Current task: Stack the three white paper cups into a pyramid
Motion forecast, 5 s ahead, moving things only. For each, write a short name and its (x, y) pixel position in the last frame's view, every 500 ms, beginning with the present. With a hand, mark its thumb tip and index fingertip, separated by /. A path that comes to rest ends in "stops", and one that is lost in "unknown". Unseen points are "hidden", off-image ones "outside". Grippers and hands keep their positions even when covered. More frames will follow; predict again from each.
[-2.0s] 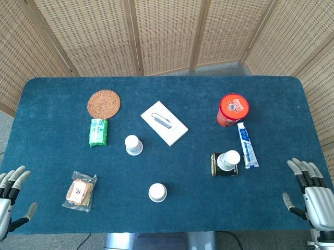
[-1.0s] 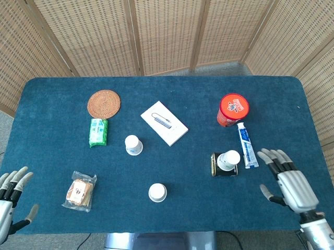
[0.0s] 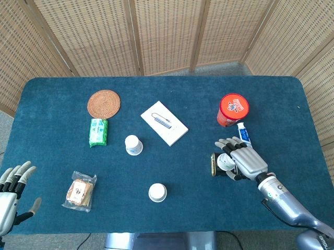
white paper cup: (228, 160) (228, 160) (228, 160) (228, 161) (221, 162) (198, 162) (181, 162) (180, 158) (183, 159) stops
left robot hand: (40, 199)/(35, 168) (39, 199)/(34, 167) (39, 199)/(34, 168) (39, 199)/(35, 168) (39, 199)/(35, 168) (34, 202)/(28, 170) (27, 205)/(20, 173) (25, 204)/(17, 173) (27, 203)/(21, 172) (33, 202)/(31, 170) (52, 201)/(57, 170)
right robot hand: (228, 172)/(216, 143) (229, 171)/(218, 144) (230, 169)/(220, 148) (230, 167)/(221, 153) (224, 168)/(215, 155) (201, 168)/(191, 155) (184, 168)/(174, 156) (182, 164)/(172, 152) (187, 166)/(174, 147) (194, 162)/(181, 141) (211, 155)/(201, 129)

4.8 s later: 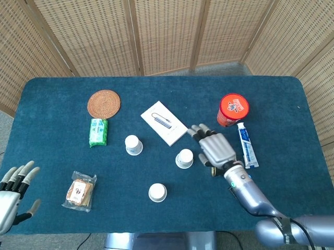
white paper cup: (158, 193) (158, 193) (158, 193) (158, 193) (158, 193) (158, 193) (156, 193) (147, 187) (143, 174) (148, 165) (155, 162)
left robot hand: (39, 201)/(39, 169) (72, 200)/(84, 171) (106, 201)/(124, 177) (138, 202)/(160, 183) (153, 203)/(174, 185) (156, 204)/(172, 189) (158, 203)/(168, 194) (151, 195)/(157, 187) (147, 182)/(153, 174) (152, 173)/(157, 164) (158, 169)/(164, 160)
right robot hand: (200, 155)/(189, 131) (228, 155)/(219, 126) (240, 160)/(233, 131) (252, 165)/(247, 134) (263, 166)/(259, 134) (264, 167)/(261, 135) stops

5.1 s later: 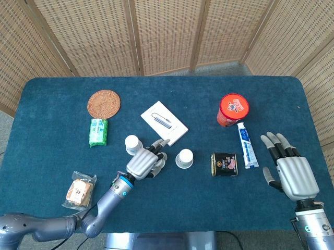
white paper cup: (156, 161) (161, 160) (165, 156) stops
left robot hand: (160, 168)/(165, 159) (164, 169)/(169, 159) (166, 170)/(173, 156) (167, 172)/(176, 153) (167, 171)/(176, 149) (166, 170)/(175, 145) (151, 167)/(164, 142) (124, 163)/(138, 138) (120, 157)/(132, 134) (127, 154)/(139, 132) (130, 154)/(140, 135)
right robot hand: (265, 168)/(262, 137) (266, 169)/(264, 137) (266, 170)/(264, 138) (267, 171)/(264, 138) (267, 171)/(264, 139) (267, 171)/(264, 138) (268, 169)/(265, 137) (269, 167)/(266, 135) (275, 168)/(274, 136) (280, 169)/(280, 136) (281, 169)/(282, 136)

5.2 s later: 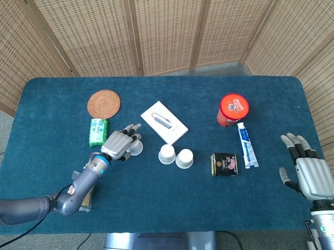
white paper cup: (134, 145) (134, 146) (135, 145) (147, 146) (161, 148) (172, 149) (175, 151) stops
left robot hand: (130, 153)/(140, 137) (132, 152)/(140, 140) (133, 151)/(140, 138) (142, 152)/(151, 139) (157, 154)/(167, 141) (168, 154)/(178, 142) (171, 156)/(181, 143) (173, 157)/(184, 143) (175, 157)/(188, 139) (172, 158)/(188, 133) (143, 161)/(159, 134)
right robot hand: (282, 169)/(282, 136) (282, 169)/(283, 136) (281, 168)/(282, 135) (281, 169)/(282, 137) (287, 171)/(289, 138) (294, 173)/(297, 140) (297, 174)/(301, 141) (299, 174)/(304, 142) (300, 174)/(305, 141) (300, 172)/(304, 139) (296, 167)/(300, 135)

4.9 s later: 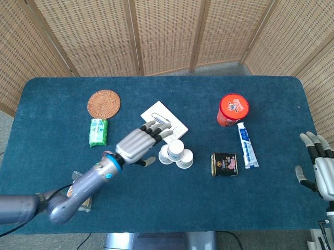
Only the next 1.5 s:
left robot hand: (154, 158)/(172, 132) (97, 170)/(109, 139) (31, 195)/(32, 161) (2, 207)/(0, 174)
right robot hand: (298, 167)/(302, 135) (290, 165)/(292, 134) (288, 172)/(290, 141) (288, 176)/(291, 145)

